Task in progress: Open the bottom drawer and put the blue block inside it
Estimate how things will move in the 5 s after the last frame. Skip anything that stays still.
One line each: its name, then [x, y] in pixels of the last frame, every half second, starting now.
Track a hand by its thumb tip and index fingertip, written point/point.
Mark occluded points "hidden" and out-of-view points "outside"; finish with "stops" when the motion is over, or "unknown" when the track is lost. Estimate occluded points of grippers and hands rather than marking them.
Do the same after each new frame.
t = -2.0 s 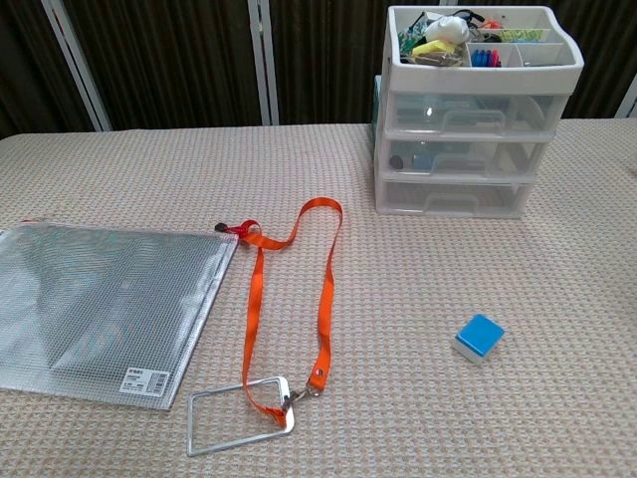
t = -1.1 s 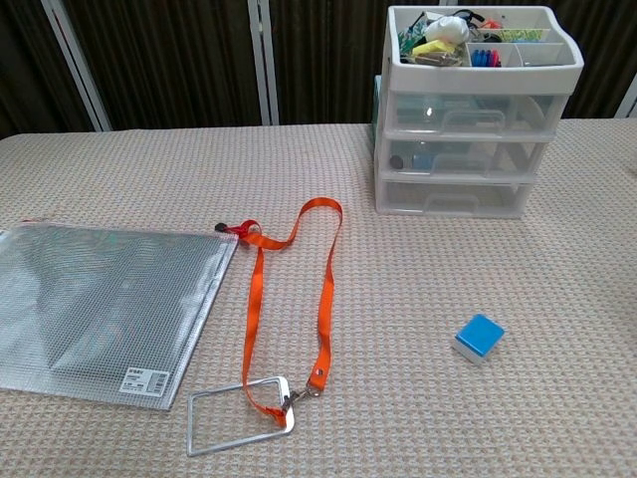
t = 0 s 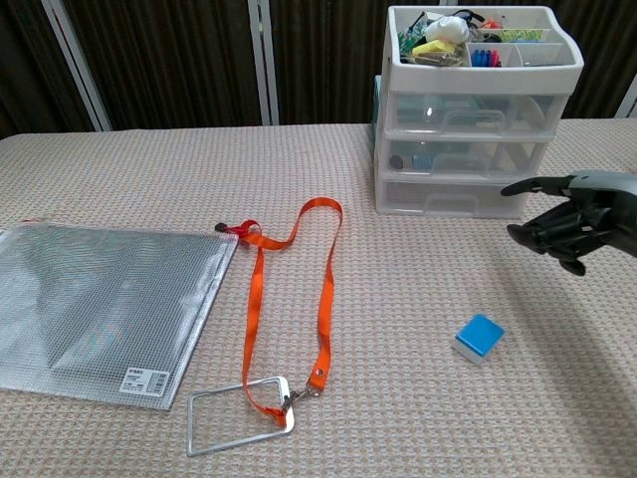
blue and white block: [478, 339] [478, 339] [478, 339] [478, 339] [478, 339] [478, 339] [478, 339] [478, 339] [478, 339] [478, 343] [478, 354]
clear plastic drawer: [449, 182] [449, 182] [449, 182] [449, 182] [449, 182] [449, 182] [447, 183] [443, 186] [437, 203] [433, 217] [432, 225]
white drawer organizer: [468, 113] [468, 113] [468, 113] [468, 113] [468, 113] [468, 113] [466, 113] [464, 114] [457, 115] [452, 116] [451, 116]
five-fingered robot hand: [509, 229]/[502, 192] [465, 235]/[457, 214] [443, 230]/[434, 215] [437, 220]/[430, 205] [433, 219]/[428, 204] [437, 216]/[433, 201] [428, 211]/[427, 199] [419, 209]/[425, 204] [408, 227]/[416, 223] [403, 247]/[408, 241] [403, 269]/[398, 253]

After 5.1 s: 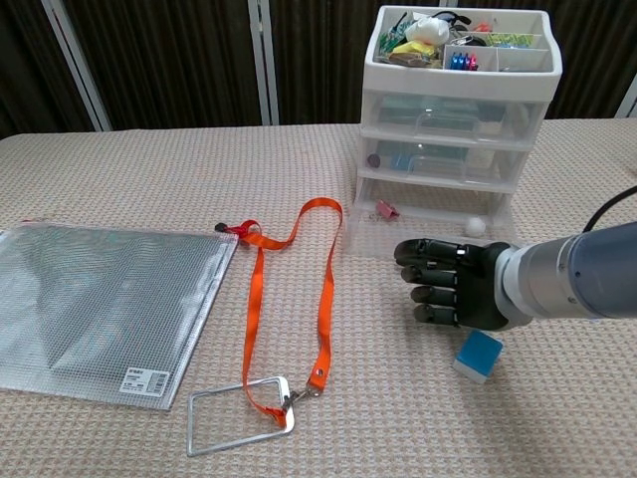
blue and white block: [478, 356] [478, 356] [478, 356] [478, 356] [478, 356] [477, 353] [475, 347] [470, 291] [467, 215] [476, 200] [456, 232]
five-fingered robot hand: [403, 273]/[396, 256] [406, 260]/[384, 235] [462, 328]/[446, 250] [500, 373]/[474, 295] [489, 384]/[467, 316] [483, 374]/[466, 317] [468, 367]/[461, 327] [460, 308]/[457, 273] [457, 231]/[457, 198] [469, 208]/[471, 173] [468, 219]/[462, 157]

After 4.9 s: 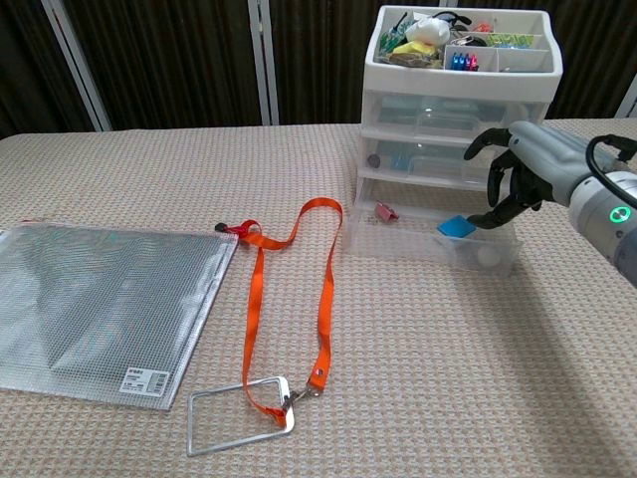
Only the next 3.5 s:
blue and white block: [456, 232] [456, 232] [456, 232] [456, 232] [456, 232] [457, 224] [459, 205] [461, 193]
clear plastic drawer: [432, 227] [432, 227] [432, 227] [432, 227] [432, 227] [433, 219] [435, 198] [436, 185]
five-fingered robot hand: [468, 219]/[466, 157] [478, 233]/[450, 170] [513, 294]/[441, 237] [479, 286]/[440, 262] [463, 283]/[435, 272] [458, 273]/[434, 264] [468, 248]/[446, 240] [482, 229]/[462, 221]

